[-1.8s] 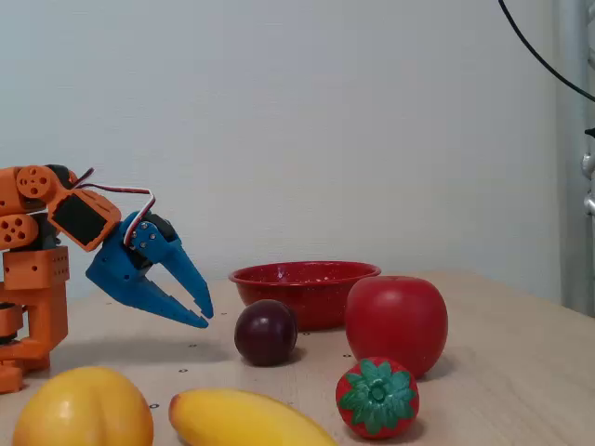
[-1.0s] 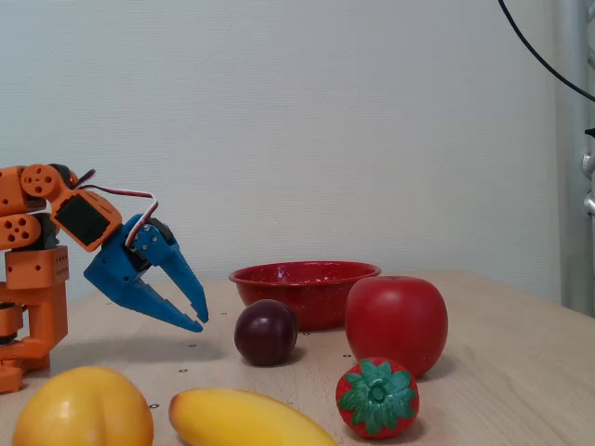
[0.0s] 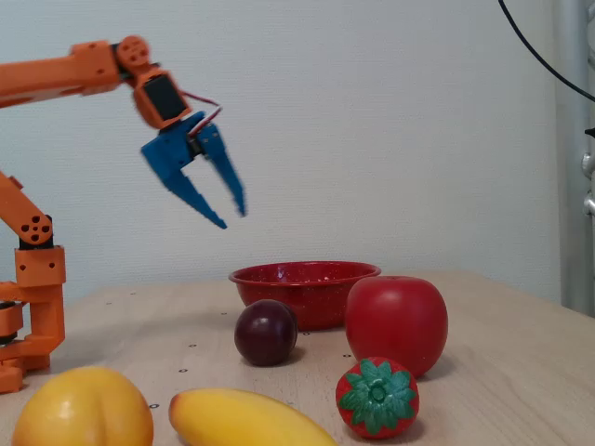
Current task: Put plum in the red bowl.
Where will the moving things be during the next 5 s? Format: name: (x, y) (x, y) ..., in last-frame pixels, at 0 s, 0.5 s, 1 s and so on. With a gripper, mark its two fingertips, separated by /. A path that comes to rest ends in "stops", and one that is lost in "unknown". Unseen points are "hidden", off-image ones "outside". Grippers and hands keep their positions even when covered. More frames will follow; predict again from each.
blue gripper: (225, 228)/(244, 216) (226, 239)/(301, 214) (237, 270)/(351, 240) (239, 305)/(369, 271) (226, 325)/(359, 296) (219, 337)/(354, 316) (214, 348)/(351, 335) (208, 360)/(348, 353) (218, 361)/(353, 351) (223, 361)/(355, 350) (227, 361)/(356, 349)

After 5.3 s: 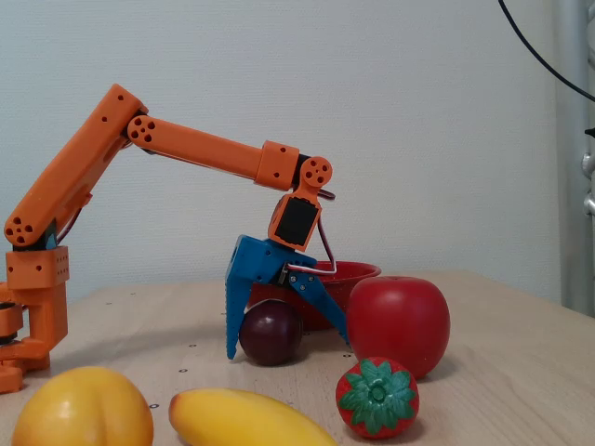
dark purple plum: (271, 333) (272, 332) (285, 331) (284, 331) (276, 330) (299, 271) (311, 212) (302, 179) (303, 234) (312, 273) (329, 289)
blue gripper: (231, 359)/(354, 349) (232, 357)/(352, 350) (248, 354)/(349, 353) (248, 351)/(331, 356) (239, 348)/(318, 357) (267, 294)/(344, 290) (292, 242)/(353, 215) (297, 212)/(335, 167) (296, 264)/(331, 226) (293, 294)/(336, 267) (299, 276)/(336, 249)

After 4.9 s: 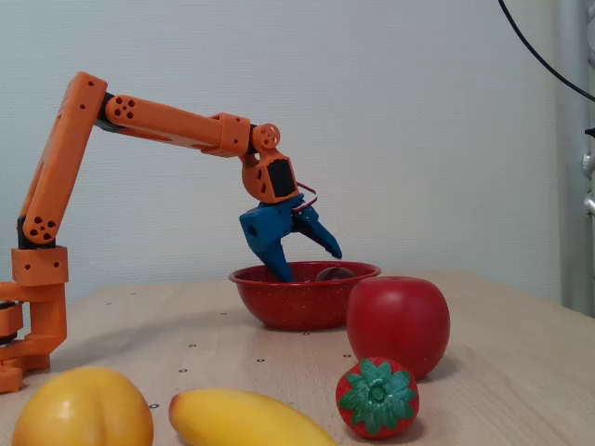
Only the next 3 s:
dark purple plum: (336, 289) (303, 291) (304, 291) (306, 291) stops
blue gripper: (296, 290)/(340, 258) (314, 218)/(321, 211) (280, 232)/(286, 224) (251, 262)/(256, 252) (225, 302)/(229, 292) (212, 319)/(217, 310) (210, 321)/(215, 312)

